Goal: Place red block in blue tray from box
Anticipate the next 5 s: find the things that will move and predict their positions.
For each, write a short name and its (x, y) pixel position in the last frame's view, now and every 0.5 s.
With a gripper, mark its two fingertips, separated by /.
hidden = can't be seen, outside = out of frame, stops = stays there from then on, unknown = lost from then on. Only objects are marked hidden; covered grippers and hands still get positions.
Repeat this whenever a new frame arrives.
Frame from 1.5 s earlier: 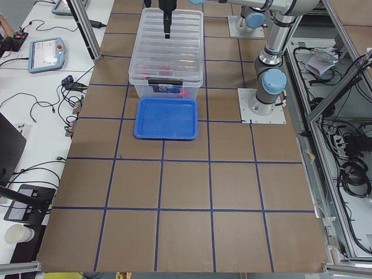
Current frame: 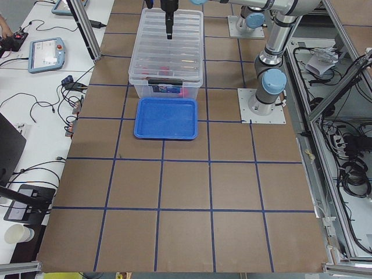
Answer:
clear plastic box lid: (168, 45) (168, 45) (168, 45) (168, 43) (168, 41) (169, 38) (169, 36) (169, 33) (170, 30) (170, 27) (170, 25)
robot's left gripper: (170, 40)/(170, 29) (170, 40)/(170, 28) (170, 39)/(170, 28) (169, 40)/(169, 28) (169, 39)/(170, 27) (170, 39)/(170, 27) (169, 38)/(170, 27) (169, 39)/(169, 27) (169, 39)/(169, 28) (169, 41)/(169, 29) (167, 51)/(168, 39)
robot's right gripper: (180, 0)/outside (177, 8)/outside (175, 13)/(177, 5) (174, 14)/(176, 6) (173, 12)/(175, 2) (173, 11)/(175, 1) (173, 7)/outside (174, 5)/outside (174, 2)/outside outside outside

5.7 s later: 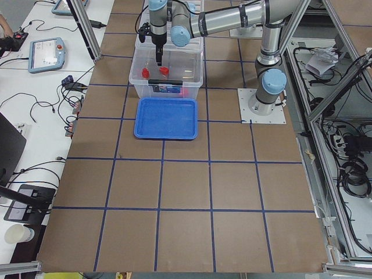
red block: hidden hidden hidden hidden hidden hidden hidden (160, 60) (159, 77) (157, 100) (158, 108)
robot's left gripper: (160, 66)/(161, 55) (159, 73)/(160, 62) (160, 79)/(161, 68) (163, 85)/(163, 75) (164, 89)/(164, 79) (163, 88)/(164, 81) (160, 83)/(161, 79) (157, 64)/(158, 60) (154, 79)/(155, 74) (153, 111)/(155, 106) (158, 123)/(159, 118)

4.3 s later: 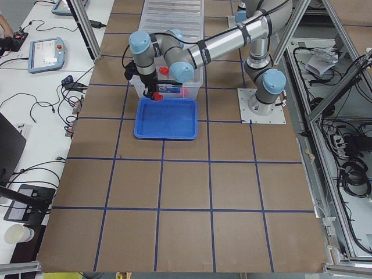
clear plastic box lid: (171, 21) (171, 21) (171, 21) (171, 21) (170, 26) (169, 31) (169, 36) (168, 39) (168, 42) stops
red block: (157, 96) (158, 105) (159, 113) (160, 122) stops
robot's left gripper: (153, 100)/(155, 95) (156, 121)/(158, 117) (156, 124)/(160, 116) (154, 106)/(159, 92) (162, 66)/(163, 53) (171, 54)/(171, 41) (173, 54)/(173, 42) (172, 52)/(171, 41) (170, 49)/(170, 37) (166, 48)/(166, 36) (165, 47)/(165, 35)
robot's right gripper: outside outside outside outside outside outside (175, 5)/outside (175, 9)/(177, 0) (174, 10)/(177, 2) (174, 10)/(176, 2) outside

